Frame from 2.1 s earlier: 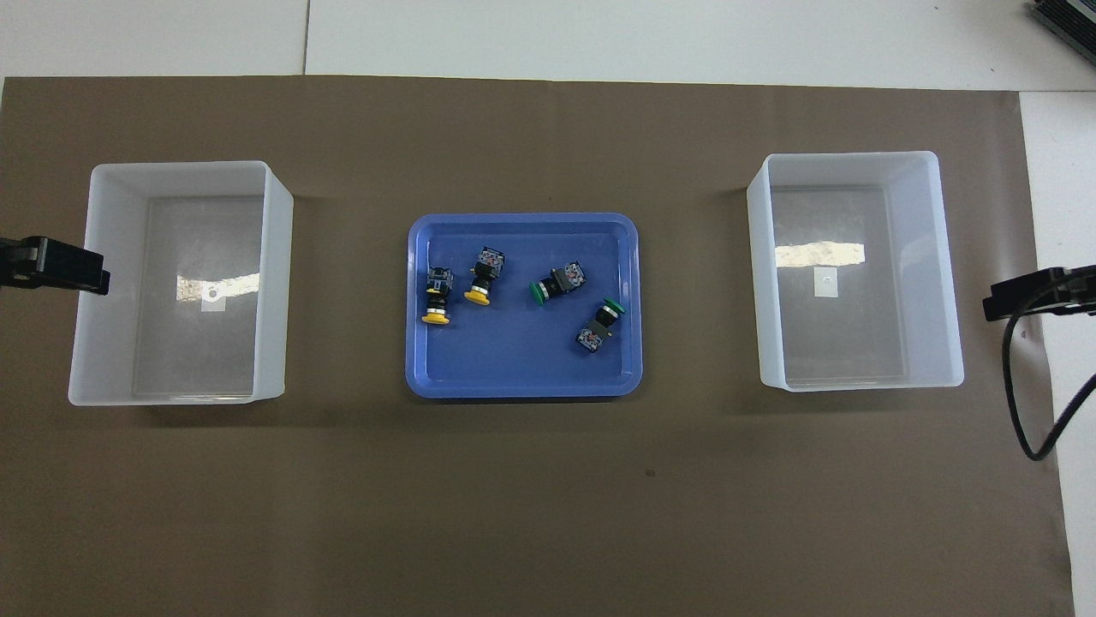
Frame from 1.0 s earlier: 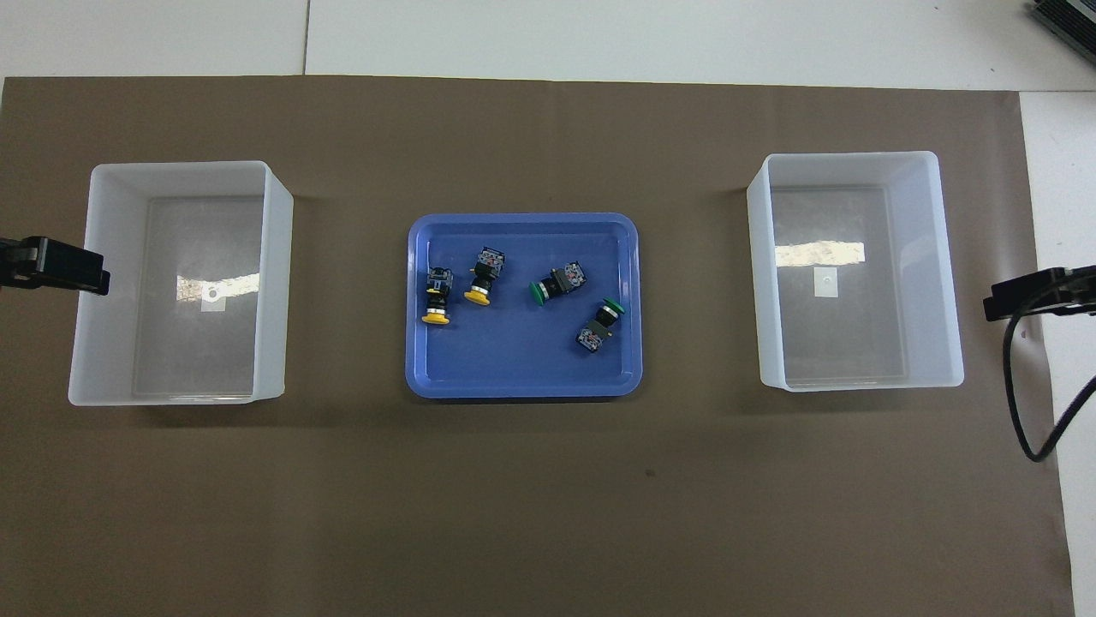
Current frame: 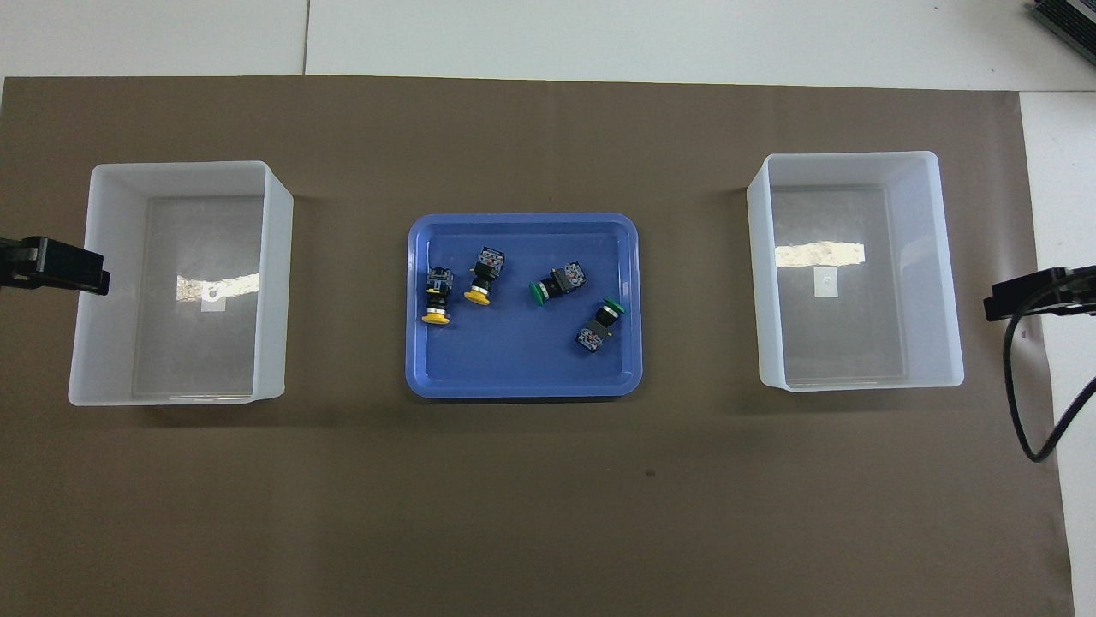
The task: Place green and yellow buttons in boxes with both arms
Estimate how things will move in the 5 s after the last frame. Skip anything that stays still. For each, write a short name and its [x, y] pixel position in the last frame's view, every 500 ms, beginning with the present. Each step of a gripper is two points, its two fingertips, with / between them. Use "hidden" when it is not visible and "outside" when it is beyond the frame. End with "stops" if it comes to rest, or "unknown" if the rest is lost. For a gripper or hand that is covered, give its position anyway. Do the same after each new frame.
yellow push button: [437, 295] [437, 295] [437, 295] [437, 295] [437, 295] [437, 295] [439, 296] [449, 300] [415, 284] [285, 247] [160, 233]
green push button: [599, 326] [599, 326] [599, 326] [599, 326] [599, 326] [599, 326] [599, 326] [599, 326] [609, 319] [678, 302] [829, 286]
robot's left gripper: [96, 282]/outside [105, 282]/[3, 280] [258, 286]/[172, 273] [398, 283]/[327, 274] [433, 274]/[372, 269] [445, 270]/[399, 267] [460, 273]/[417, 270] [458, 285]/[438, 285] [431, 267]/[410, 268] [294, 227]/[270, 233] [139, 211]/[114, 215]
robot's right gripper: [1090, 303]/[994, 309] [1066, 311]/[969, 299] [939, 298]/[854, 263] [721, 266]/[658, 233] [645, 311]/[592, 278] [621, 337]/[572, 303] [617, 344]/[571, 312] [608, 336]/[573, 312] [608, 333]/[586, 318] [679, 315]/[654, 296] [855, 290]/[827, 276]

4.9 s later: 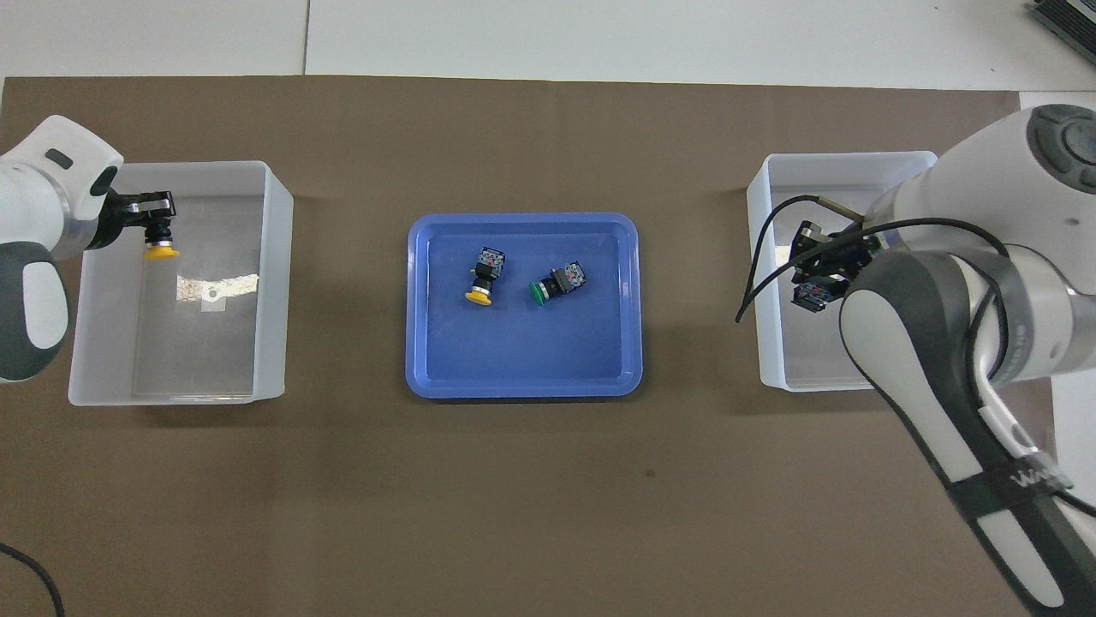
yellow push button: [159, 228] [164, 253] [188, 260] hidden hidden [185, 260] [185, 260] [185, 260] hidden [185, 260] [185, 260]
yellow push button: [485, 276] [485, 276] [485, 276] [485, 276] [485, 276] [485, 276] [485, 276] [485, 276] [403, 260] [268, 232] [182, 224]
green push button: [819, 284] [869, 291] [860, 291] hidden hidden hidden [849, 293] stops
robot's left gripper: [165, 208]/[140, 212] [165, 236]/[141, 239] [192, 240]/[155, 244] [200, 221]/[132, 226] [318, 231]/[249, 225] [450, 246]/[390, 243] [504, 263]/[458, 261] [496, 263]/[471, 262] [427, 243]/[400, 245] [276, 215]/[248, 223] [153, 199]/[122, 204]
robot's right gripper: [827, 292]/[799, 276] [882, 297]/[857, 286] [867, 298]/[842, 287] [894, 286]/[836, 262] [825, 254]/[765, 221] [679, 270]/[639, 218] [607, 287]/[582, 232] [594, 305]/[571, 250] [587, 303]/[568, 248] [567, 305]/[552, 262] [565, 286]/[556, 260]

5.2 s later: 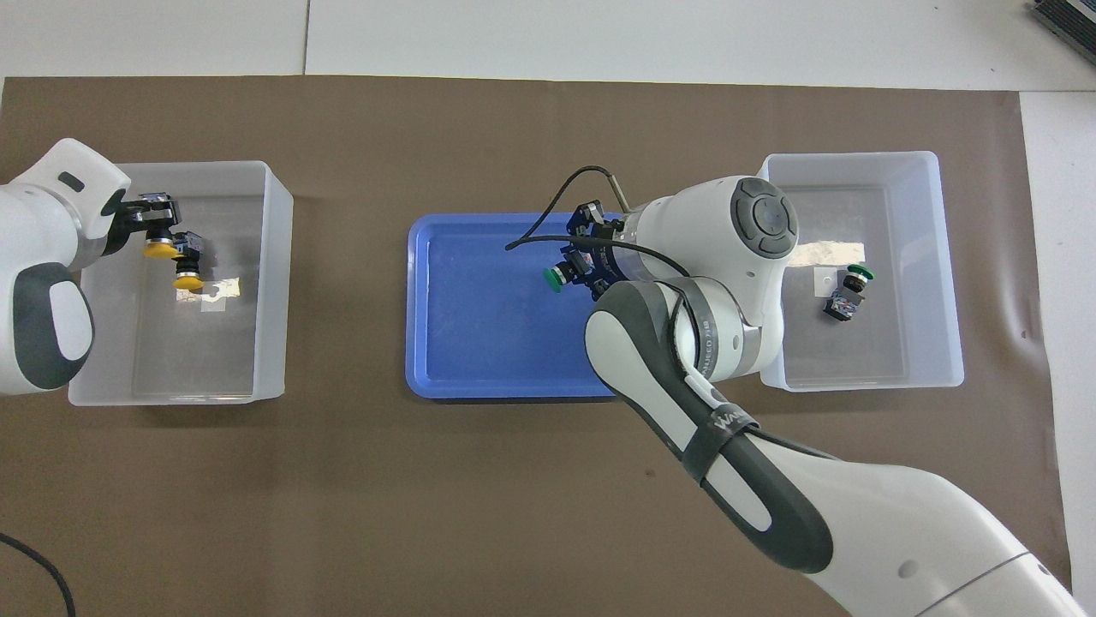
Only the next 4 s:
yellow push button: [159, 226] [216, 247] stops
green push button: [574, 269] [705, 263] [821, 267] [827, 286] [813, 292] stops
robot's left gripper: [168, 207]/[138, 210] [223, 229]/[188, 231] [217, 232]/[150, 233] [184, 242]/[104, 239] [158, 252]/[64, 244] [143, 256]/[47, 251] [136, 256]/[40, 252] [134, 261]/[37, 257] [129, 264]/[32, 260]
robot's right gripper: [581, 277]/[571, 250] [720, 268]/[699, 246] [833, 264]/[804, 254] [833, 281]/[806, 273] [820, 294]/[795, 286] [845, 291]/[789, 273] [914, 262]/[845, 248] [978, 289]/[895, 275] [1063, 311]/[966, 291]

